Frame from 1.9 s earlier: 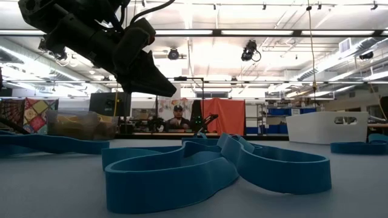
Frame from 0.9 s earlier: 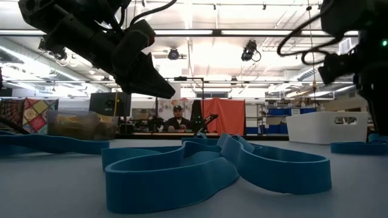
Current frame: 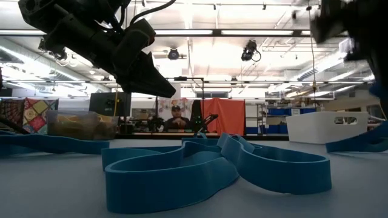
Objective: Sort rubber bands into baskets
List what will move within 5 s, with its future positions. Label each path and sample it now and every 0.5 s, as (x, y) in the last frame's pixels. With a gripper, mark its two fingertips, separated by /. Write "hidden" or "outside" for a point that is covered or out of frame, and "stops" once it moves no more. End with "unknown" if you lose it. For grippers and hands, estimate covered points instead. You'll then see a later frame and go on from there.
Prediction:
blue rubber band: (382, 108) (385, 6) hidden hidden hidden hidden hidden hidden hidden hidden hidden
blue rubber band: (360, 141) (358, 150) (358, 150) (358, 150) (358, 150) (358, 150) (358, 149) (355, 150) (355, 150) (355, 150) (366, 126)
robot's right gripper: outside outside outside outside outside (357, 127)/(347, 124) (364, 151)/(357, 149) (345, 136)/(340, 136) (350, 137)/(338, 137) (361, 149)/(360, 149) (375, 104)/(375, 104)

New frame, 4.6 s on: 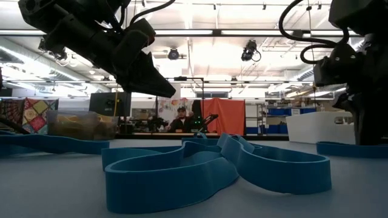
blue rubber band: (355, 150) (369, 120) (380, 54) hidden hidden hidden hidden hidden hidden hidden hidden
blue rubber band: (216, 140) (216, 140) (216, 140) (216, 140) (216, 140) (216, 140) (216, 140) (215, 140) (215, 141) (215, 140) (223, 128)
robot's left gripper: (172, 95)/(175, 92) (169, 100)/(172, 98) (168, 101)/(171, 99) (169, 100)/(171, 98) (170, 99)/(172, 97) (178, 81)/(183, 77) (187, 88)/(191, 86) (201, 120)/(204, 119) (201, 137)/(201, 139) (192, 141)/(192, 141) (204, 126)/(204, 126)
robot's right gripper: (366, 150)/(365, 150) (383, 86)/(383, 86) outside outside outside outside (380, 26)/(370, 32) (360, 30)/(355, 36) (381, 63)/(373, 67) (379, 80)/(372, 83) (320, 60)/(320, 62)

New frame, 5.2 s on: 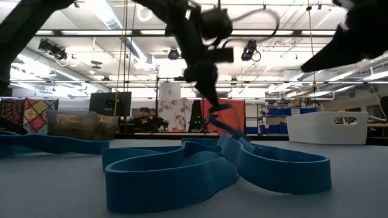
blue rubber band: (226, 124) (250, 117) (266, 114) (293, 86) (330, 42) hidden hidden hidden hidden hidden hidden
blue rubber band: (205, 142) (205, 142) (205, 142) (205, 142) (205, 142) (205, 142) (207, 142) (207, 142) (217, 135) (246, 118) (281, 98)
robot's left gripper: (217, 110)/(217, 110) (243, 88)/(243, 88) (246, 84)/(246, 84) (215, 88)/(215, 90) (217, 101)/(217, 104) (208, 129)/(206, 132) (203, 143)/(202, 146) (201, 145)/(200, 145) (210, 132)/(210, 132) (255, 86)/(255, 86) (285, 55)/(285, 55)
robot's right gripper: (302, 70)/(303, 71) (268, 84)/(264, 84) (258, 88)/(255, 91) (270, 87)/(270, 87) outside outside outside outside outside (365, 52)/(358, 57) (314, 72)/(312, 76)

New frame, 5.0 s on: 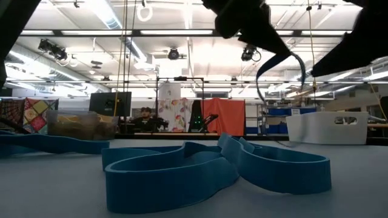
blue rubber band: (281, 98) (309, 95) (311, 98) hidden hidden hidden hidden hidden hidden hidden hidden
blue rubber band: (52, 144) (52, 144) (52, 144) (52, 144) (52, 144) (52, 144) (52, 144) (52, 144) (53, 145) (116, 90) (205, 23)
robot's left gripper: (285, 55)/(285, 55) (286, 53)/(286, 53) (258, 76)/(257, 76) (226, 80)/(226, 80) (202, 54)/(202, 54) (165, 60)/(165, 60) (104, 84)/(104, 86) (65, 95)/(62, 99) (26, 156)/(17, 170) (91, 114)/(90, 115) (255, 5)/(256, 4)
robot's right gripper: (314, 72)/(312, 76) (286, 78)/(286, 80) (309, 59)/(309, 59) outside outside outside outside outside outside outside outside/(369, 44)

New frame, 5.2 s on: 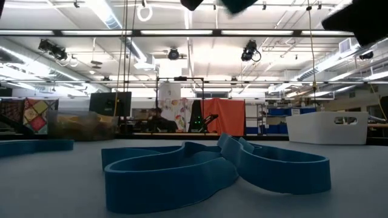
robot's left gripper: outside outside outside (212, 54)/(221, 44) (115, 85)/(121, 87) (101, 86)/(104, 88) (86, 81)/(85, 86) (97, 81)/(97, 86) (104, 79)/(106, 85) (108, 40)/(112, 38) (56, 133)/(61, 134)
robot's right gripper: outside/(325, 30) outside outside outside outside outside outside outside outside outside outside

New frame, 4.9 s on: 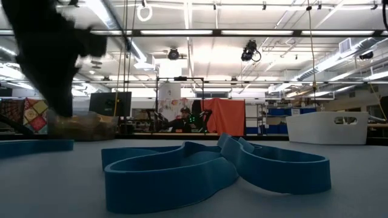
blue rubber band: (33, 147) (33, 147) (102, 109) (172, 71) (241, 58) (267, 51) hidden hidden hidden hidden hidden
robot's left gripper: (66, 113)/(71, 114) (44, 159)/(49, 159) (111, 113)/(111, 112) (200, 4)/(200, 3) outside outside outside outside (267, 20)/outside (265, 27)/(276, 6) (264, 28)/(275, 7)
robot's right gripper: outside outside (353, 38)/(337, 48) outside (267, 11)/(257, 21) (263, 19)/(263, 19) outside outside outside outside outside

